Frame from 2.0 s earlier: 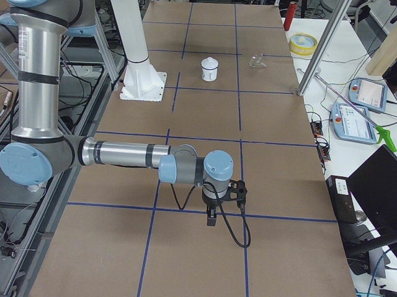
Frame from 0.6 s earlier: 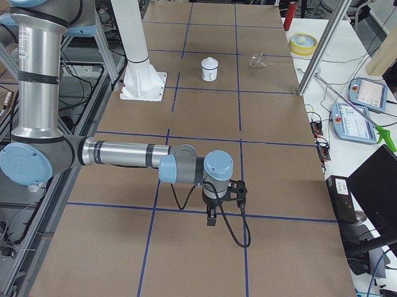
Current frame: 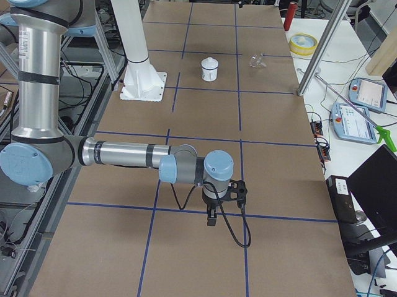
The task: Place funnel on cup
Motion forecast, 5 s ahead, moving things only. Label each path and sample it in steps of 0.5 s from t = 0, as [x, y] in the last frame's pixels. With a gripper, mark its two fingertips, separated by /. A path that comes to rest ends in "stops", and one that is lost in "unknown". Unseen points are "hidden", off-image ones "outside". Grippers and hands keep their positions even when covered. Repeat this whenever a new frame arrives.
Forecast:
white round lid: [210, 62] [210, 62] [210, 62] [210, 62] [210, 62] [210, 61] [210, 60] [211, 56] [214, 45] [216, 40] [221, 54]
robot's left gripper: [236, 18]/[236, 21] [220, 44]/[223, 50] [211, 55]/[214, 62] [209, 57]/[212, 64] [208, 58]/[211, 66] [208, 60]/[210, 65] [208, 60]/[209, 63] [210, 52]/[211, 55] [212, 37]/[212, 40] [215, 38]/[214, 41] [220, 53]/[220, 56]

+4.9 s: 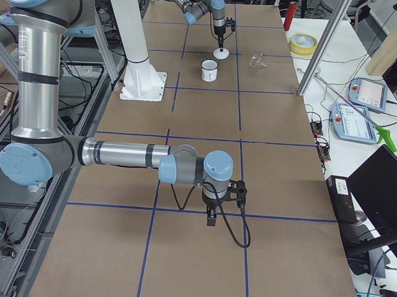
clear funnel: [257, 61] [257, 61] [257, 61] [257, 61] [257, 61] [257, 61] [257, 61] [257, 61] [258, 60] [260, 58] [263, 56]
robot's left gripper: [220, 51]/[220, 54] [219, 56]/[219, 59] [219, 55]/[219, 59] [219, 51]/[222, 56] [231, 51]/[239, 50] [238, 55]/[248, 51] [251, 56]/[261, 50] [255, 58]/[266, 51] [259, 58]/[265, 54] [263, 56]/[263, 56] [264, 52]/[264, 52]

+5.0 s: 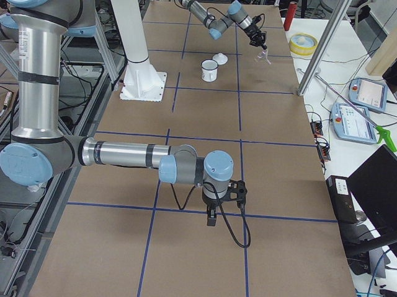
clear funnel: [263, 56] [246, 49] [229, 43] [215, 39] [212, 46] [209, 52] [208, 57] [208, 60] stops
robot's left gripper: [263, 52]/[264, 51] [252, 41]/[252, 41] [232, 32]/[232, 32] [214, 40]/[214, 40] [215, 50]/[215, 50] [213, 59]/[213, 60] [211, 67]/[211, 67] [211, 68]/[211, 69] [212, 69]/[212, 69] [211, 65]/[214, 71] [218, 41]/[220, 49]

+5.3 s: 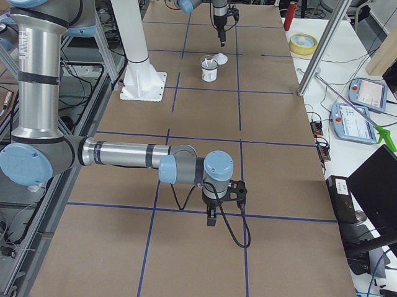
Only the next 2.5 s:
robot's left gripper: [230, 22]/[230, 29] outside outside outside stops

